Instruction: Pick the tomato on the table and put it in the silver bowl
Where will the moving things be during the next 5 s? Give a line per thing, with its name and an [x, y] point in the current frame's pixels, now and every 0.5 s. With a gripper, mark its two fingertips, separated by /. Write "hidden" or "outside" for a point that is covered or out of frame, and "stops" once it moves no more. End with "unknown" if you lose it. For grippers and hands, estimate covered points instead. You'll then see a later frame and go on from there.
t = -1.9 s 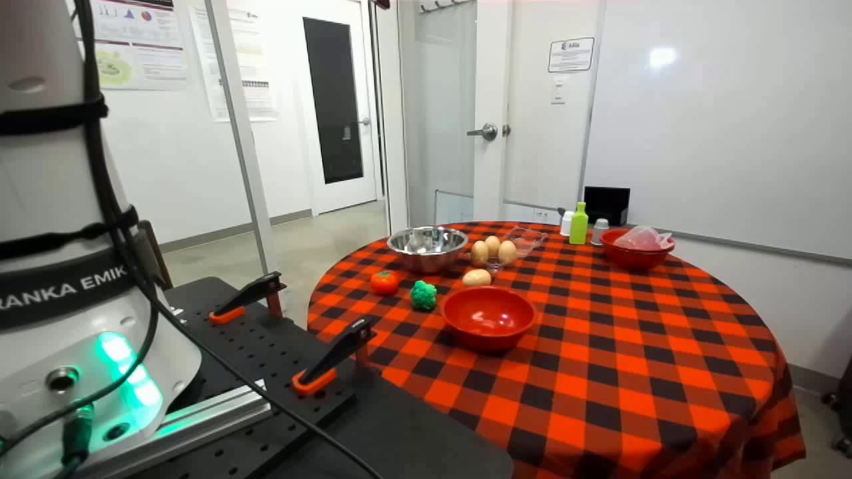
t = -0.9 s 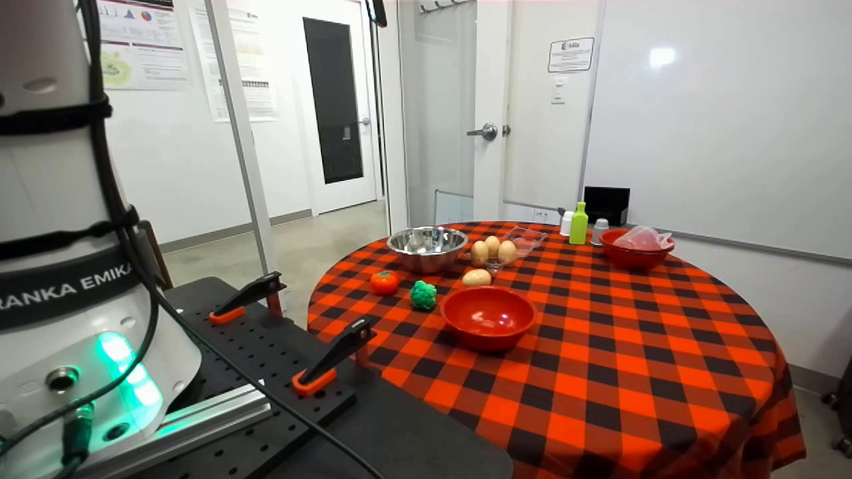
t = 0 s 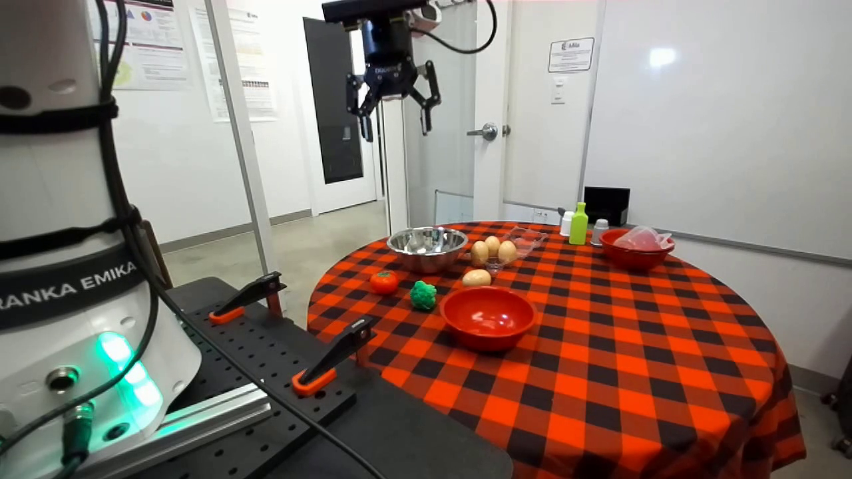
gripper: [427, 136]/[375, 143] [408, 177]/[361, 180] [414, 202]/[370, 207] [415, 224]/[374, 230] [413, 243]/[373, 249] [414, 256]/[374, 262] [407, 266]/[368, 270] [405, 273]/[366, 277] [406, 277]/[367, 281] [402, 282]/[376, 284] [404, 281]/[377, 284]

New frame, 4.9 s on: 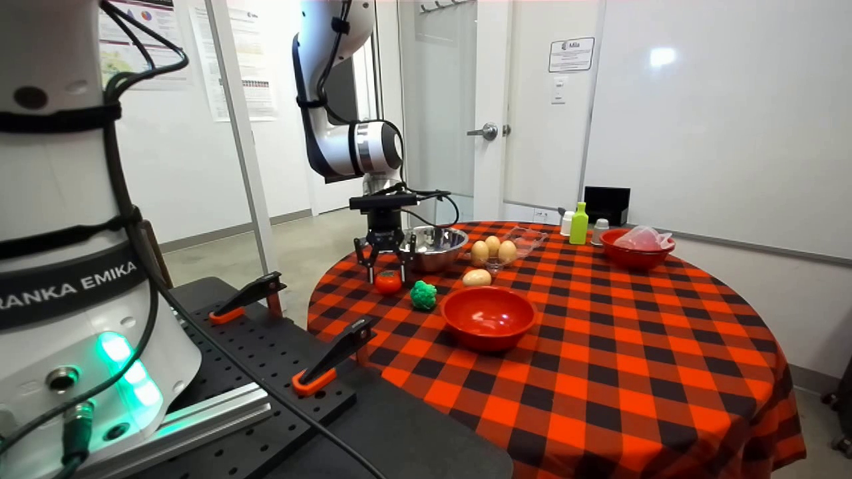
red tomato: [387, 283] [394, 260] [401, 237] [413, 215] [425, 212] [437, 223] [438, 234] [431, 245] [428, 253] [434, 254] [437, 255]
gripper: [403, 282]/[376, 284] [410, 274]/[382, 276] [417, 241]/[388, 243] [428, 211]/[401, 215] [438, 208]/[412, 214] [450, 219]/[426, 225] [453, 230]/[430, 236] [444, 244]/[421, 249] [440, 249]/[417, 253] [446, 244]/[413, 249] [448, 241]/[415, 247]

